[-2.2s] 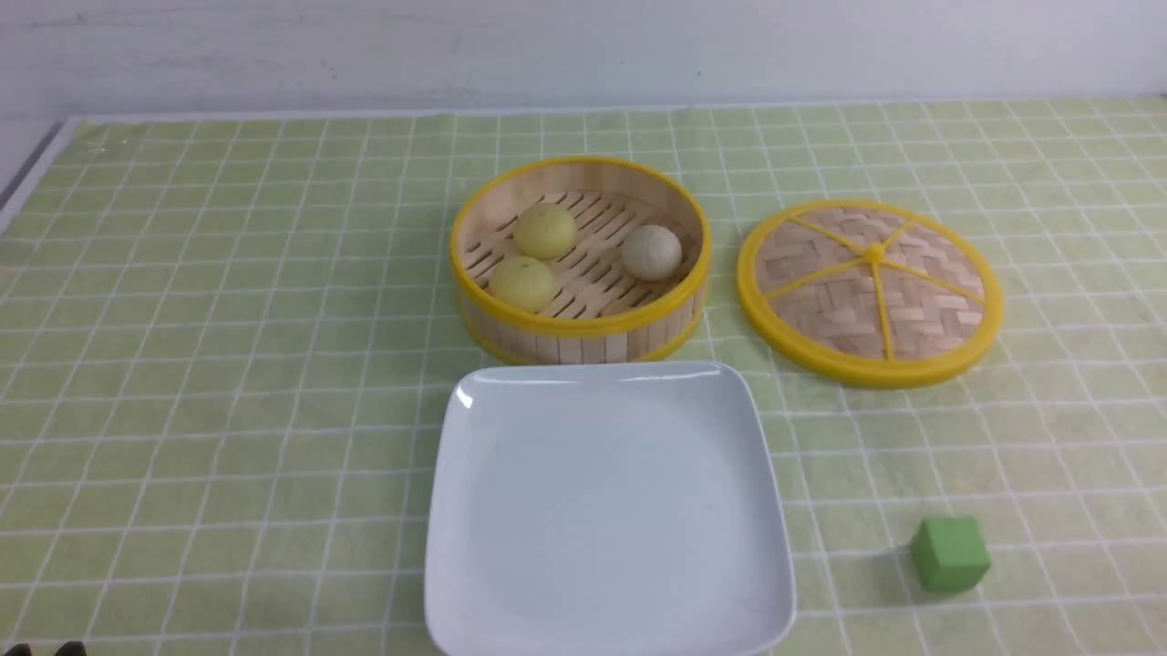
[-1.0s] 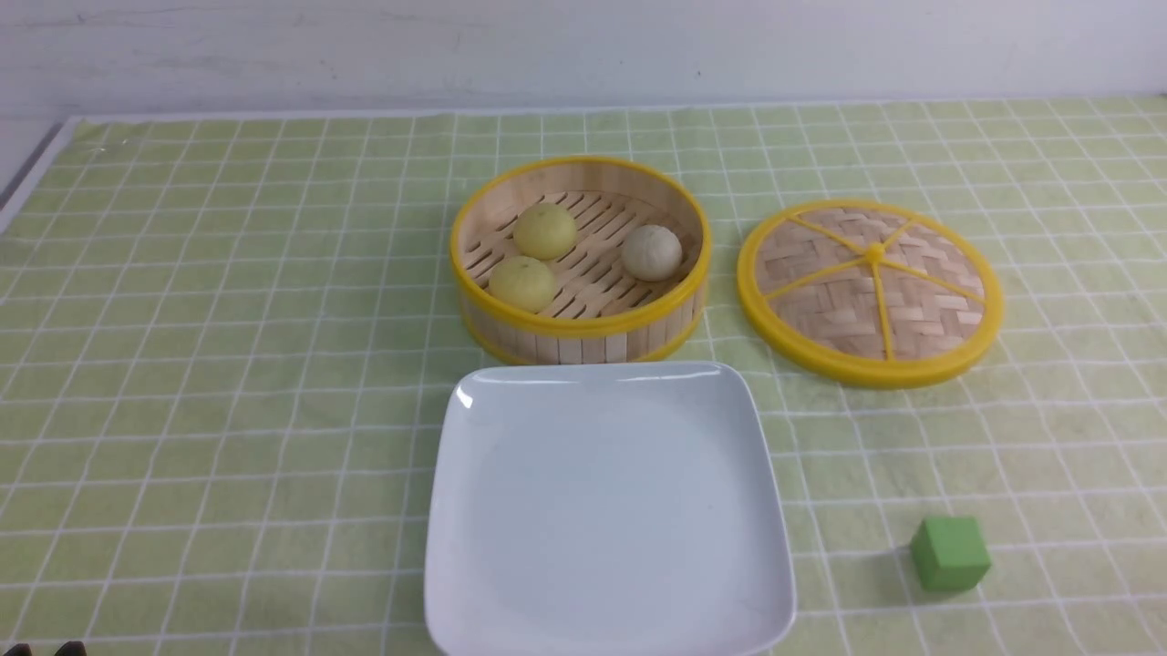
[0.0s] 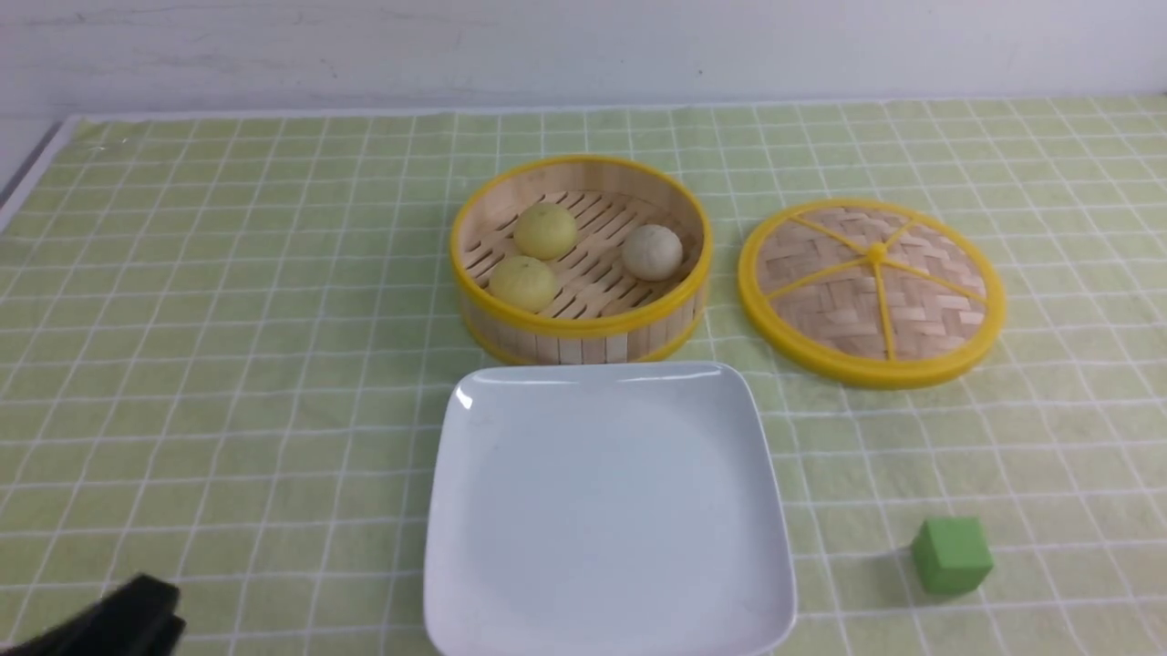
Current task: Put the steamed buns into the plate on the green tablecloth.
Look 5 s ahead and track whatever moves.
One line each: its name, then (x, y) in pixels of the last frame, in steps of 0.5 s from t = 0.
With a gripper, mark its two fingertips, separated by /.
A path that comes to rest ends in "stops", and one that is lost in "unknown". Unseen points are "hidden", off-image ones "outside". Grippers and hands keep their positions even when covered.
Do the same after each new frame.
white steamed bun: (651, 251) (651, 251) (651, 251) (651, 252) (651, 255) (729, 166) (716, 311) (702, 456) (697, 514) stops
robot's left gripper: (162, 628)/(155, 598) (242, 632)/(242, 632) (269, 580)/(272, 578) (253, 583)/(278, 574) (248, 585)/(281, 572) (240, 589)/(277, 576) (236, 589)/(275, 575) (235, 587)/(274, 574) (260, 465)/(262, 465) (400, 235)/(421, 231) (482, 234)/(529, 231)
robot's right gripper: outside outside (774, 421)/(803, 412) (649, 235)/(691, 219) (650, 251)/(661, 245) (729, 157)/(734, 155) (671, 497)/(699, 488) (865, 386)/(915, 365) (1066, 489)/(1066, 489) (1058, 479)/(1058, 479) (1057, 480)/(1059, 479)

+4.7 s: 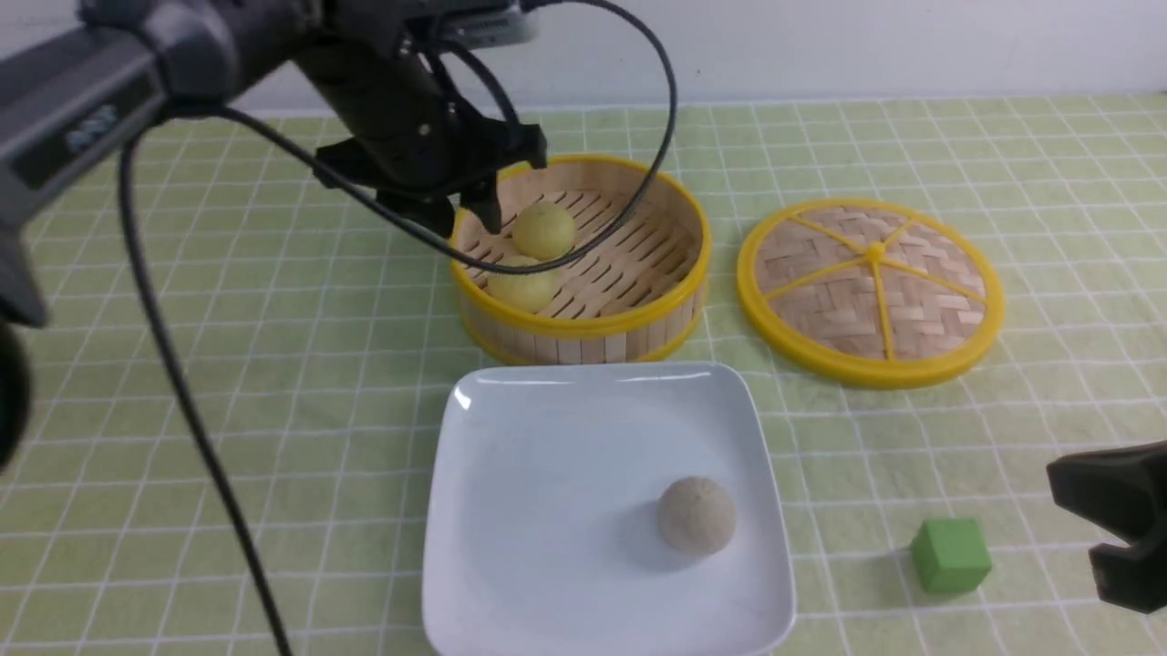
yellow steamed bun: (522, 284) (531, 283) (478, 201) (503, 405) (532, 481) (511, 479) stops
yellow steamed bun: (543, 230) (543, 230) (543, 230) hidden hidden (543, 230) (544, 229) (537, 217) (504, 210) (509, 396) (582, 437)
robot's left gripper: (450, 220)/(494, 217) (493, 274)/(539, 271) (496, 205)/(499, 205) (475, 384)/(480, 384) (522, 400)/(584, 403) (539, 162)/(540, 161) (493, 230)/(547, 215) (533, 240)/(539, 238) (480, 96)/(483, 96) (409, 307)/(412, 307) (588, 415)/(594, 416)

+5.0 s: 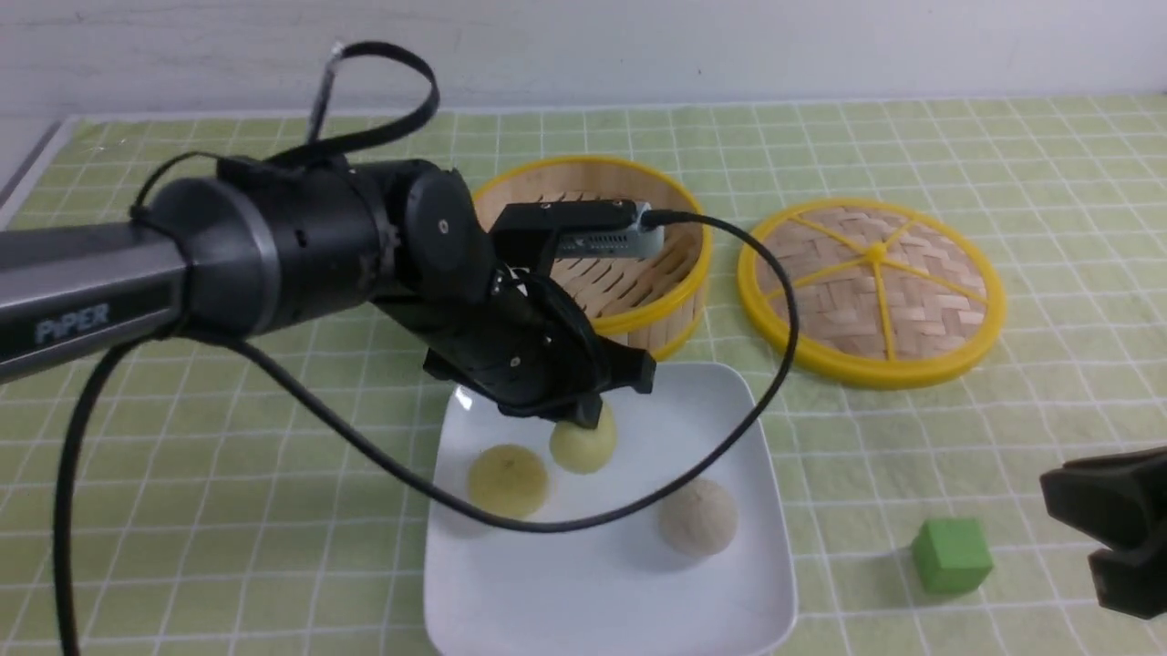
robot's left gripper: (588, 415)/(594, 416) (561, 392)/(622, 397) (523, 338)/(560, 345) (534, 349)/(534, 349) (531, 349)/(532, 350) (494, 281)/(494, 281) (190, 203)/(192, 203) (206, 475)/(209, 475) (207, 469)/(212, 470) (99, 604)/(108, 604) outside
robot's right gripper: (1047, 493)/(1067, 483) (1133, 489)/(1137, 487) outside outside outside outside outside stops

